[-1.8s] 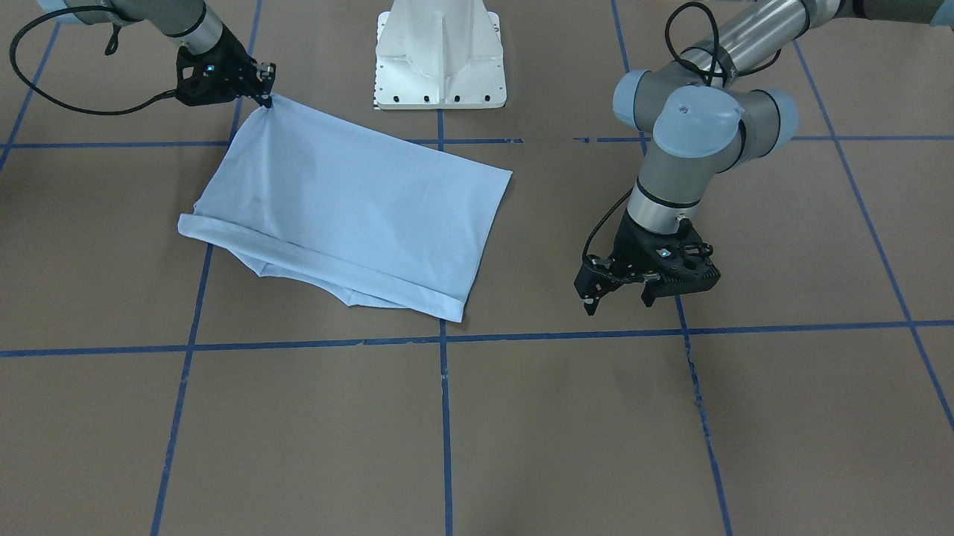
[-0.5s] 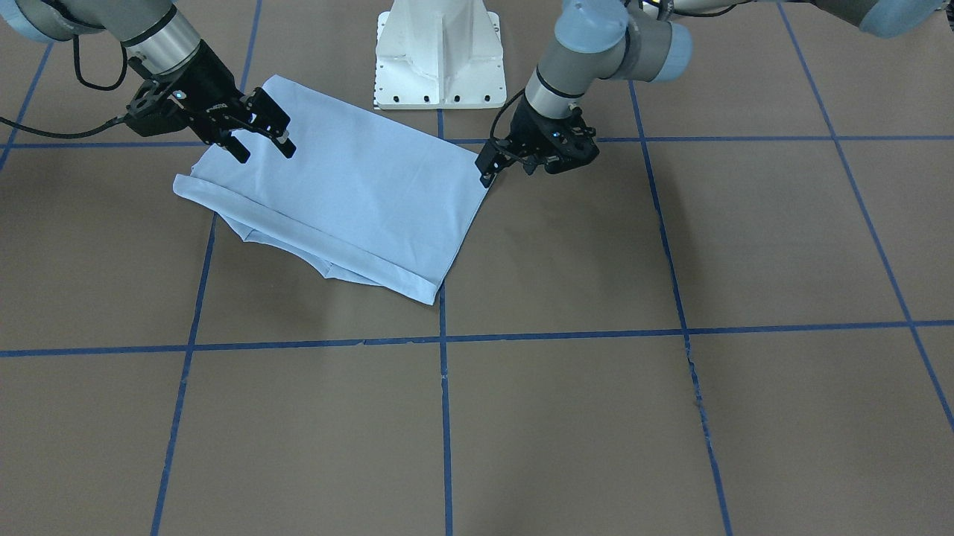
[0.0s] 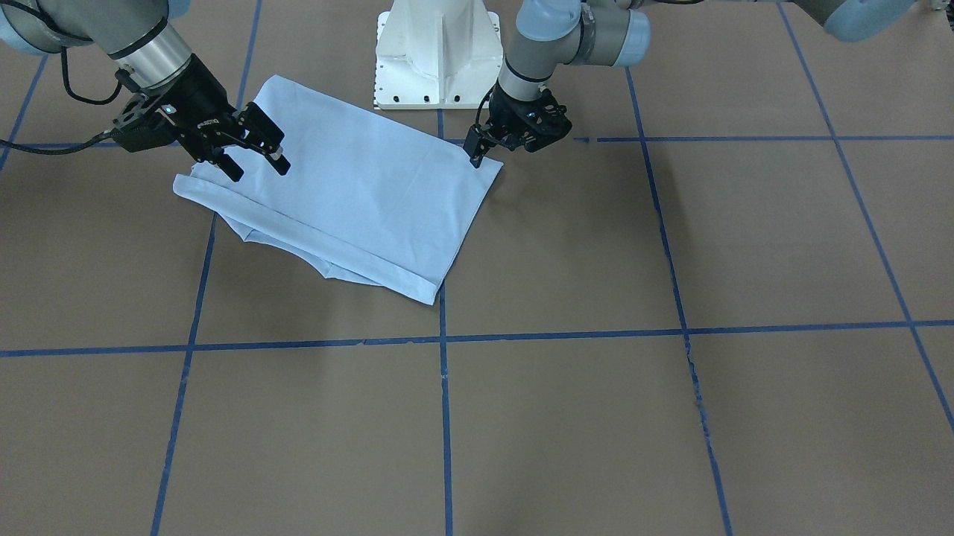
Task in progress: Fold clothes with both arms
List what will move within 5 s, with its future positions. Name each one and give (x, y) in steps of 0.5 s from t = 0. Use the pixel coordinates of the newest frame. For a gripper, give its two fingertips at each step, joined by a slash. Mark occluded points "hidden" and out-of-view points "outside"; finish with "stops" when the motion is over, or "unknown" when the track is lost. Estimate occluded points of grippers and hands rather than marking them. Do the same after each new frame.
light blue garment: (343, 191) (343, 191) (343, 191) (343, 191) (370, 219) (397, 248) (424, 276) (427, 292) (428, 303) stops
robot's left gripper: (507, 150)/(474, 165) (505, 151)/(475, 166) (500, 156)/(474, 169) (489, 165)/(483, 168) (496, 185)/(496, 185) (530, 254)/(530, 254) (548, 344)/(547, 344) (521, 409)/(521, 409) (534, 429)/(527, 431) (603, 408)/(552, 419) (629, 343)/(573, 350)
robot's right gripper: (286, 173)/(243, 180) (285, 177)/(242, 184) (285, 178)/(242, 184) (284, 179)/(241, 185) (282, 184)/(238, 189) (280, 189)/(237, 193) (279, 193)/(236, 196) (279, 196)/(236, 199) (286, 200)/(243, 202) (317, 208)/(269, 210) (379, 199)/(326, 202)

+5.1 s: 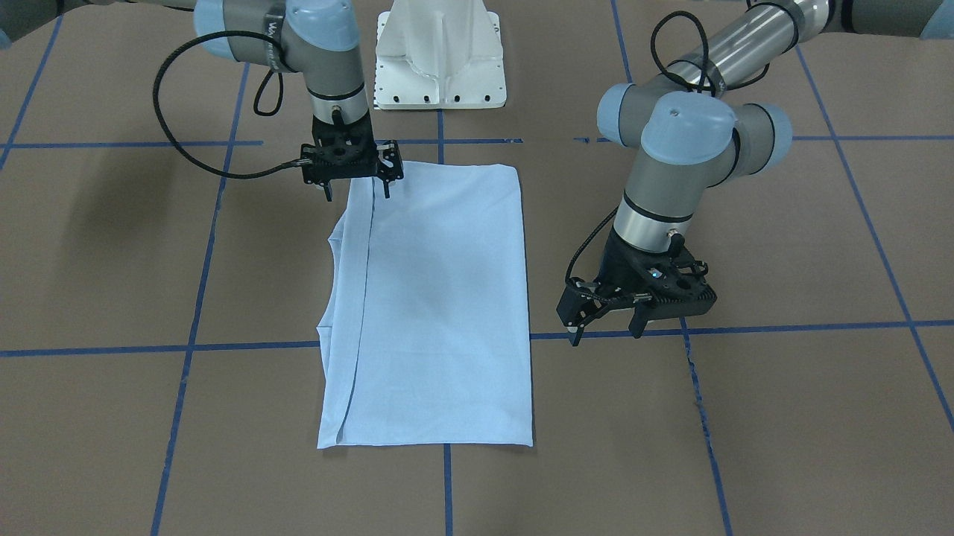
robot's left gripper: (631, 337)/(574, 344) (627, 323)/(570, 328) (622, 320)/(566, 325) stops
robot's right gripper: (384, 197)/(331, 200) (382, 181)/(334, 184) (373, 178)/(325, 180) (367, 179)/(319, 180) (349, 187)/(301, 187) (329, 193)/(279, 192) (349, 199)/(297, 203) (364, 214)/(315, 220) (361, 211)/(312, 216) (338, 221)/(287, 225) (291, 223)/(235, 226)

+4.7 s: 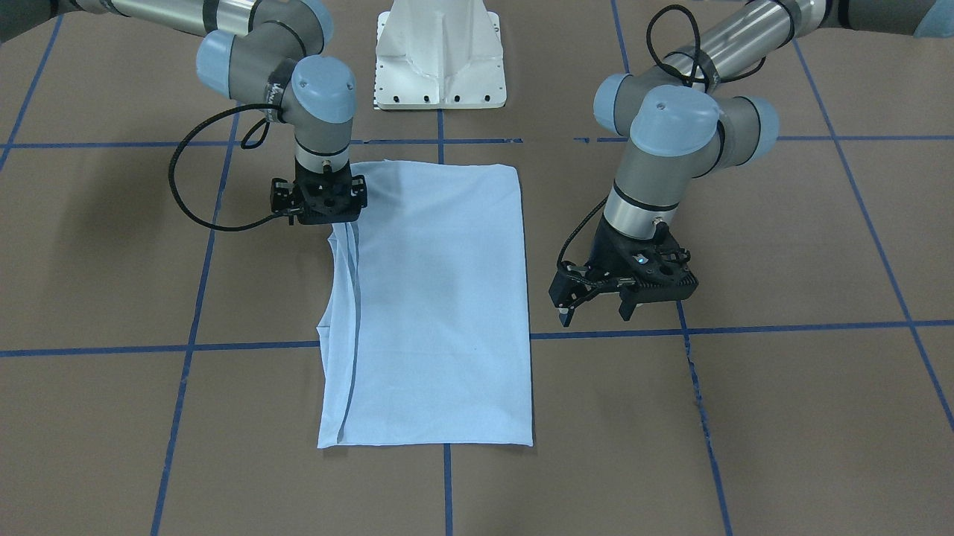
robot's left gripper: (621, 318)/(565, 323) (620, 318)/(565, 322) (593, 275)/(547, 278) (552, 186)/(514, 196) (528, 159)/(493, 176) (527, 167)/(495, 183) (521, 173)/(494, 187) (509, 181)/(502, 185) (508, 180)/(506, 180) (500, 157)/(498, 158) (495, 151)/(494, 151)
robot's right gripper: (321, 226)/(269, 228) (296, 221)/(240, 224) (328, 198)/(270, 205) (351, 177)/(294, 185) (354, 184)/(300, 193) (355, 186)/(302, 195) (354, 187)/(300, 196) (353, 188)/(300, 196) (353, 188)/(299, 195) (368, 182)/(318, 181) (383, 168)/(338, 159)

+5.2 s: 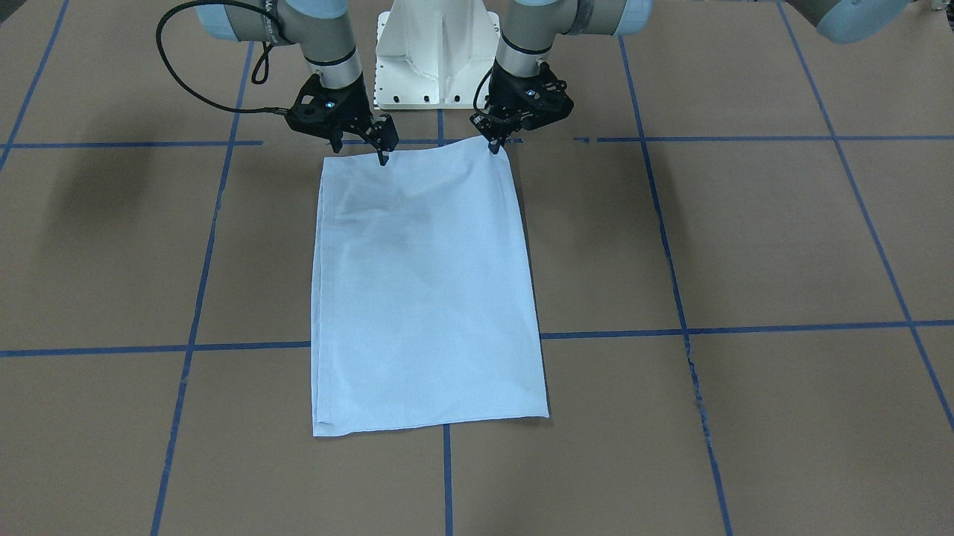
light blue garment: (425, 293) (425, 293) (425, 293) (425, 293) (425, 293) (425, 292) (425, 290) (426, 286) (435, 256) (444, 223) (446, 243)
robot's left gripper: (495, 151)/(493, 151) (494, 151)/(492, 152) (496, 152)/(495, 153) (496, 152)/(495, 153) (495, 152)/(494, 152) (495, 152)/(493, 152) (495, 152)/(493, 152) (492, 143)/(491, 143) (490, 87)/(488, 87) (496, 87)/(494, 87) (520, 141)/(518, 141)
robot's right gripper: (383, 164)/(340, 153) (382, 161)/(341, 147) (383, 164)/(342, 150) (383, 165)/(343, 151) (382, 165)/(344, 152) (376, 164)/(354, 157) (372, 164)/(371, 164) (378, 158)/(377, 158) (381, 119)/(380, 119) (392, 125)/(391, 125) (401, 189)/(400, 188)

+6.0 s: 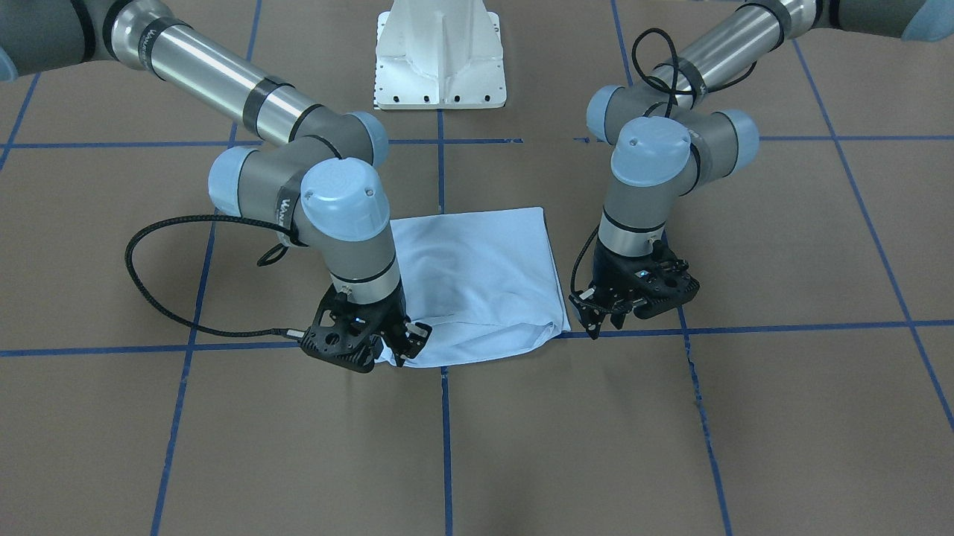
robot's left gripper: (610, 325)/(592, 333) (635, 324)/(587, 340) (634, 318)/(583, 331) (632, 317)/(581, 329) (627, 312)/(576, 323) (624, 310)/(573, 321) (622, 308)/(571, 318) (626, 304)/(575, 314) (715, 305)/(659, 310) (929, 314)/(857, 311) outside
robot's right gripper: (402, 358)/(385, 353) (426, 373)/(370, 358) (418, 338)/(362, 329) (396, 333)/(339, 329) (393, 334)/(337, 333) (392, 335)/(337, 334) (374, 343)/(318, 342) (338, 366)/(278, 367) (255, 379)/(185, 386) (38, 358)/outside outside

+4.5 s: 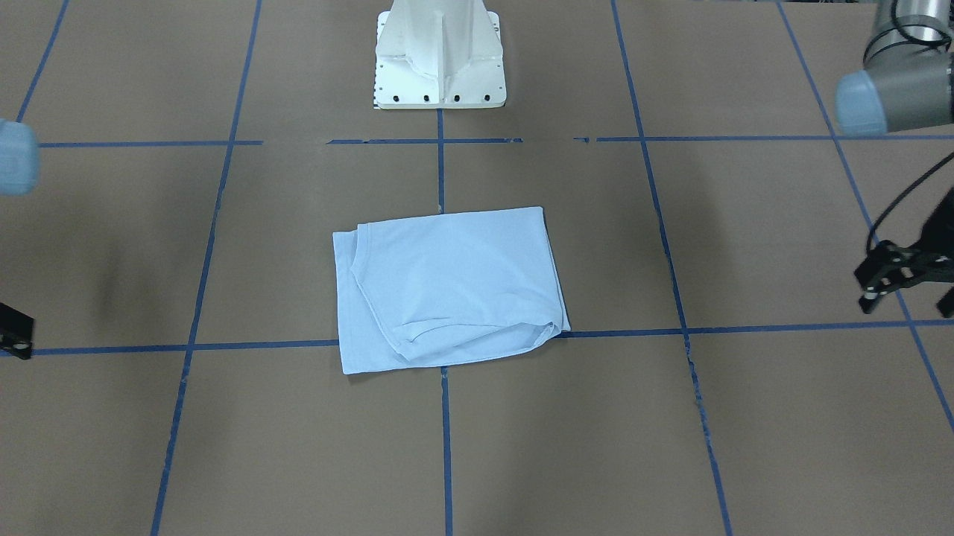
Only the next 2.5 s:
robot's left gripper: (936, 313)/(864, 309) outside outside outside stops
robot's right gripper: (30, 356)/outside outside outside outside outside outside

